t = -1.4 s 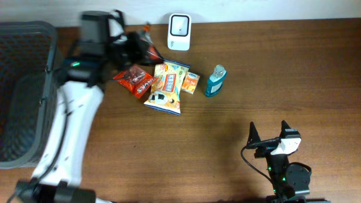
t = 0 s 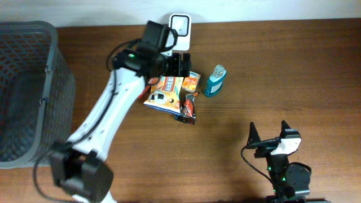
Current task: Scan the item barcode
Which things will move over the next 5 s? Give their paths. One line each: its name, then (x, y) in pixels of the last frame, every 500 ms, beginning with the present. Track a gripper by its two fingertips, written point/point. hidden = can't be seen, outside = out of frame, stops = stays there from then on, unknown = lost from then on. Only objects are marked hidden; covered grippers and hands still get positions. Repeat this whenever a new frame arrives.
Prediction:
robot's left gripper: (163, 66)/(190, 66) (126, 72)/(158, 72) (124, 77)/(155, 78) stops
robot's right gripper: (253, 124)/(282, 122) (253, 124)/(282, 122) (253, 124)/(282, 122) (253, 124)/(282, 122) (253, 124)/(282, 122) (253, 124)/(282, 122) (239, 129)/(261, 123) (233, 141)/(252, 123) (230, 111)/(252, 102) (213, 99)/(234, 100) (209, 73)/(230, 71)

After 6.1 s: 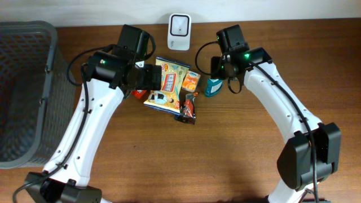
blue mouthwash bottle: (215, 81) (217, 83) (220, 86) (227, 97) (231, 102) (233, 104) stops
robot's right gripper: (213, 71)/(227, 71) (217, 71)/(225, 71) (222, 83)/(230, 83) (228, 108)/(235, 108) (230, 116)/(237, 116) (233, 120)/(247, 120) (224, 96)/(251, 96) (220, 91)/(246, 92) (219, 87)/(245, 88) (218, 84)/(244, 86) (223, 81)/(249, 83)

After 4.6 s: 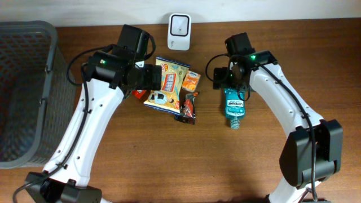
blue mouthwash bottle: (235, 105) (235, 105) (235, 105) (235, 105) (235, 105) (235, 105) (235, 104) (235, 103) (231, 97) (213, 62) (196, 32)
robot's right gripper: (218, 84)/(244, 85) (223, 81)/(250, 83) (222, 84)/(247, 86) (228, 97)/(254, 99) (226, 102)/(250, 103) (225, 103)/(247, 104) (227, 105)/(244, 106) (225, 101)/(243, 102) (227, 101)/(242, 102) (213, 66)/(227, 68) (188, 17)/(202, 19)

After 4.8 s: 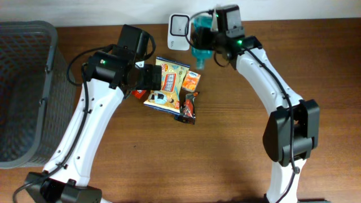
blue mouthwash bottle: (202, 41) (186, 20) (177, 26) (202, 22) (316, 60) (356, 103) (356, 116) (356, 116) hidden hidden hidden
robot's right gripper: (194, 36)/(208, 37) (178, 15)/(191, 17) (172, 20)/(185, 21) (203, 11)/(218, 13) (329, 45)/(341, 55) outside outside outside (284, 22)/(306, 39) (274, 52)/(302, 66) (263, 80)/(290, 92)

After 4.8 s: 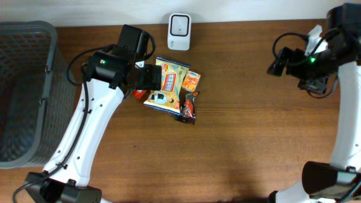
black and red snack packet: (188, 109) (188, 109) (188, 109) (188, 109) (188, 109) (188, 109) (196, 111) (199, 112) (203, 113) (206, 112) (209, 111)
robot's right gripper: (268, 73)/(296, 85) (265, 83)/(292, 95) (215, 89)/(234, 92) (187, 94)/(207, 99) (181, 101)/(197, 103) (182, 103)/(198, 104) (198, 102)/(213, 104) (198, 106)/(211, 109) (204, 108)/(209, 110) (212, 105)/(215, 106) (211, 105)/(217, 107)

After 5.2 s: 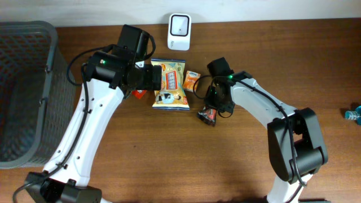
black and red snack packet: (209, 111) (202, 91) (195, 59) (187, 21) (190, 15) (203, 23) (253, 45) (335, 79) (354, 97) (354, 100) (354, 100)
robot's right gripper: (212, 106)/(216, 107) (213, 106)/(214, 106) (199, 53)/(199, 53) (195, 12)/(195, 12) (187, 21)/(188, 21) (189, 24)/(189, 24) (277, 26)/(277, 26) outside outside (353, 85)/(360, 97) (251, 62)/(265, 71)

